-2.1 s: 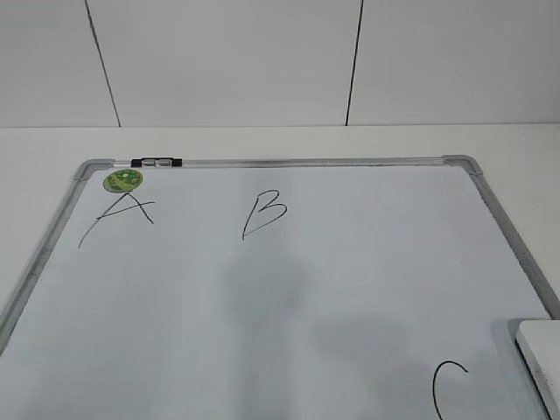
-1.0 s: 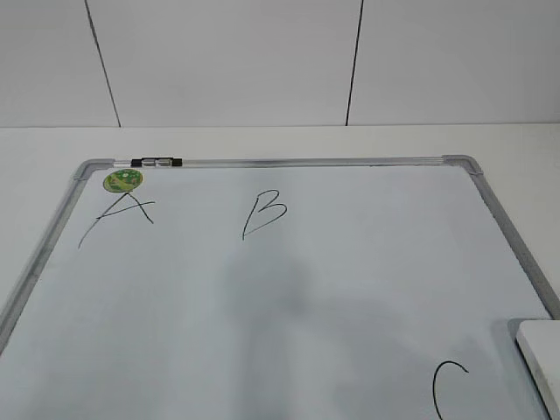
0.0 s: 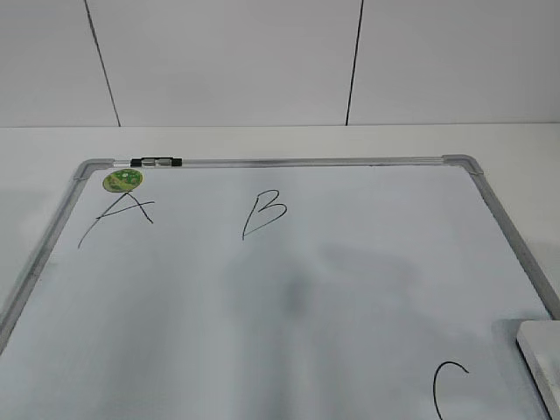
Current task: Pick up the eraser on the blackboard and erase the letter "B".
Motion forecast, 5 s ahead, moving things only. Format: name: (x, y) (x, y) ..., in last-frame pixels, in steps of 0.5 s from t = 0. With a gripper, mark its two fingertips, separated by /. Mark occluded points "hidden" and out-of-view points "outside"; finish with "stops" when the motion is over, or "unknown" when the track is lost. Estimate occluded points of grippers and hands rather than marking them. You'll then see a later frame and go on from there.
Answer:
robot's left gripper: outside outside/(11, 213) (48, 216)/(69, 216) (66, 228)/(85, 228) (71, 234)/(90, 235) (81, 237)/(84, 237) stops
robot's right gripper: outside outside outside outside outside outside outside outside (554, 382)/outside (543, 383)/outside (542, 384)/outside

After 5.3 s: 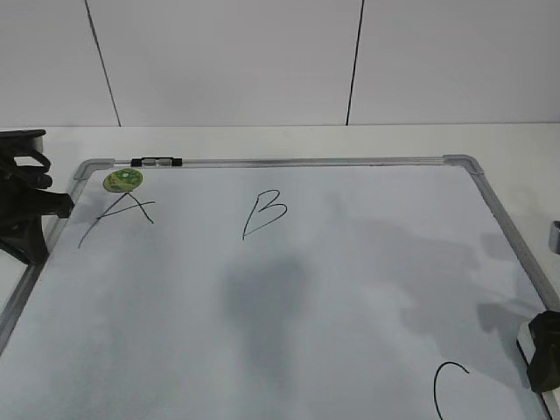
white board eraser: (546, 367) (548, 367) (548, 367) (548, 367) (548, 367) (548, 367) (548, 367) (548, 288) (450, 224) (337, 202) (323, 202)
robot's right gripper: (542, 387)/outside (552, 369)/outside (553, 368)/outside (548, 377)/outside (545, 398)/outside (544, 387)/outside (545, 387)/outside (543, 295)/outside (423, 216)/(470, 217) (305, 196)/(341, 191) (294, 202)/(329, 197)

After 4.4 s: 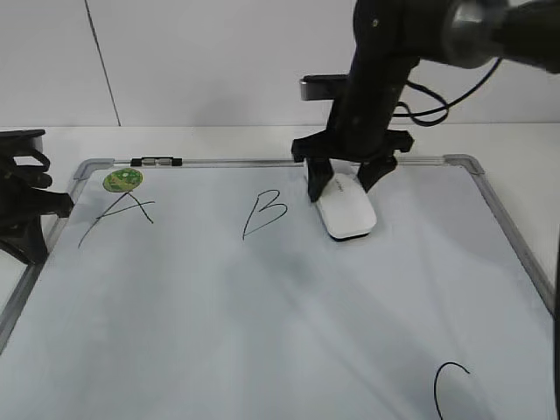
white board eraser: (339, 202) (326, 202) (269, 218) (232, 229) (259, 213) (322, 197) (385, 207) (473, 220) (492, 229) (497, 239) (500, 240)
robot's right gripper: (318, 194)/(355, 190) (296, 200)/(331, 195) (253, 216)/(288, 207) (197, 241)/(235, 226) (254, 205)/(289, 199) (272, 190)/(307, 187) (355, 202)/(396, 193) (448, 216)/(495, 214) (462, 225)/(508, 224) (466, 231)/(512, 229) (470, 233)/(515, 230)

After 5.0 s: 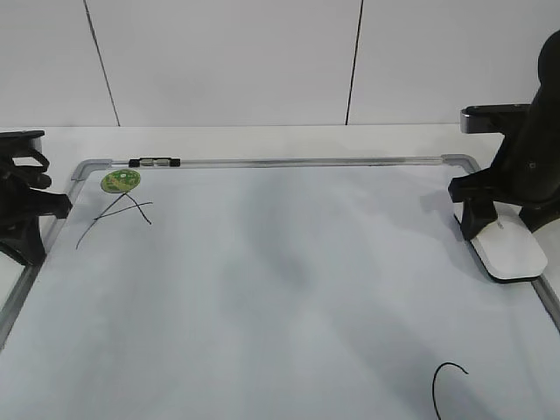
robot's left gripper: (81, 241)/(82, 241) (81, 241)/(82, 241) (81, 242)/(82, 242) (79, 237)/(85, 237) (58, 233)/(92, 234) outside/(21, 173) outside outside stops
robot's right gripper: (470, 233)/(515, 230) (470, 233)/(515, 230) (467, 234)/(521, 231) (476, 167)/(525, 165) (478, 138)/(527, 140) outside outside outside stops

